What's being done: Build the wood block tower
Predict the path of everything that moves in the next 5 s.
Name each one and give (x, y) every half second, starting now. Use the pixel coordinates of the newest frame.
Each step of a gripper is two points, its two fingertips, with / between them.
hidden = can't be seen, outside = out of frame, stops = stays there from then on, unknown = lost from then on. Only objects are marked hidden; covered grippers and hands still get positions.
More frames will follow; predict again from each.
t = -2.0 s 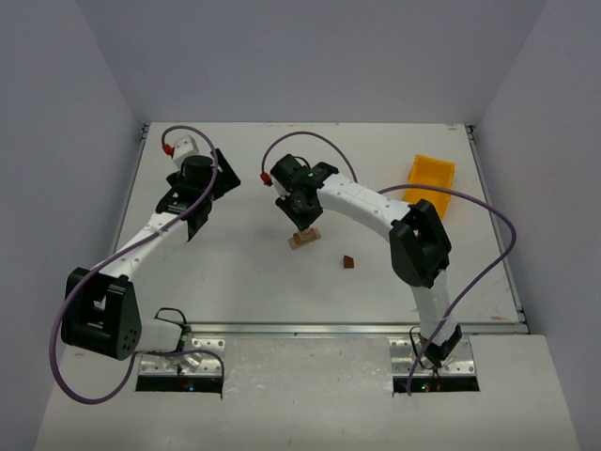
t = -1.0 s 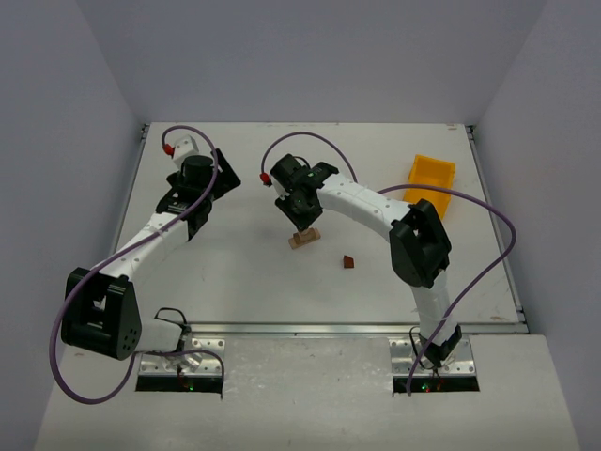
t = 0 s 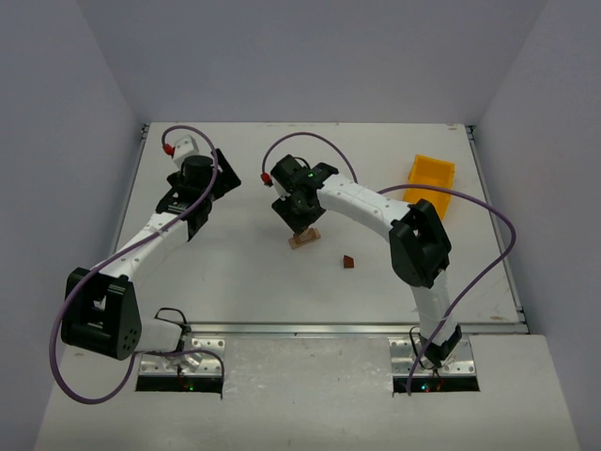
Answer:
reddish-brown roof block: (348, 262) (348, 262) (348, 262) (348, 262) (348, 262) (348, 262) (349, 261) (347, 258) (355, 251) (363, 245) (366, 243)
robot's left gripper: (202, 187)/(232, 174) (202, 187)/(232, 174) (202, 187)/(232, 174) (203, 187)/(232, 174) (203, 187)/(232, 174) (202, 186)/(231, 173) (202, 188)/(232, 175) (210, 186)/(240, 176) (321, 179)/(334, 211) (374, 196)/(366, 232) (362, 233)/(355, 263)
robot's right gripper: (298, 232)/(311, 222) (300, 230)/(314, 220) (302, 231)/(316, 220) (300, 236)/(315, 224) (305, 227)/(327, 211) (343, 258)/(356, 253) (345, 262)/(349, 261) (347, 259)/(347, 259) (351, 253)/(351, 253) (367, 242)/(367, 242) (367, 244)/(367, 244)

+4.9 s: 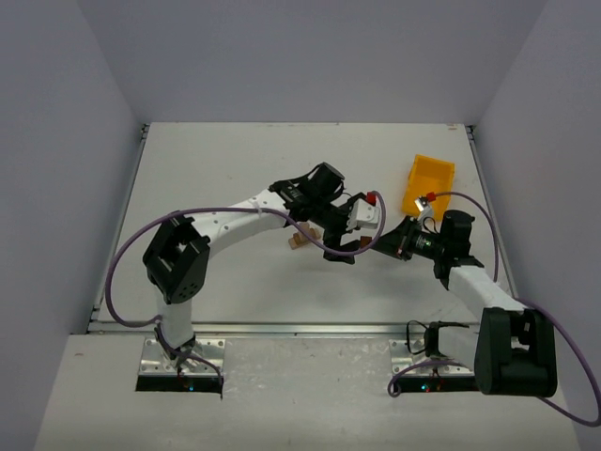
reddish-brown roof block: (366, 242) (365, 245) (364, 247) (364, 249) (364, 249) (364, 249) (364, 249) (364, 249) (349, 242) hidden hidden
robot's left gripper: (362, 231)/(355, 262) (364, 240)/(360, 267) (365, 236)/(363, 259) (365, 235)/(363, 257) (362, 243)/(360, 259) (363, 248)/(362, 255) (362, 249)/(361, 256) (363, 248)/(362, 255) (350, 242)/(349, 249) (315, 204)/(315, 211) (304, 212)/(303, 219)
robot's right gripper: (368, 244)/(368, 244) (366, 245)/(366, 245) (365, 251)/(365, 251) (365, 253)/(365, 253) (365, 251)/(365, 251) (365, 251)/(365, 251) (365, 248)/(368, 252) (368, 244)/(384, 251) (386, 243)/(409, 253) (393, 250)/(420, 262) (396, 247)/(424, 258)

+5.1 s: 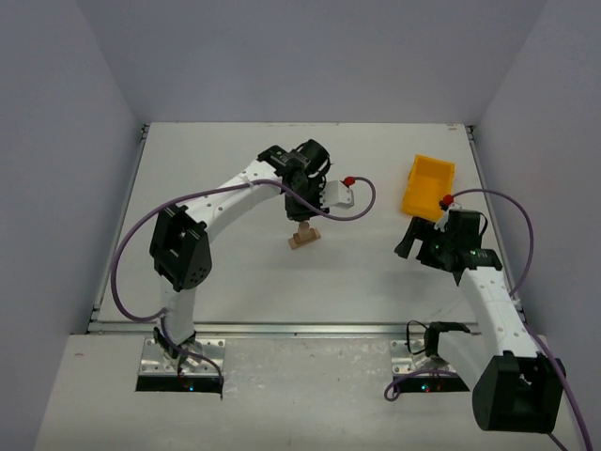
robot's left gripper: (304, 212)/(304, 219) (307, 214)/(307, 221) (305, 218)/(305, 225) (308, 220)/(308, 227) (307, 219)/(308, 226) (306, 219)/(307, 226) (306, 219)/(307, 226) (306, 218)/(308, 231) (309, 204)/(313, 234) (315, 123)/(340, 149) (263, 125)/(300, 124)

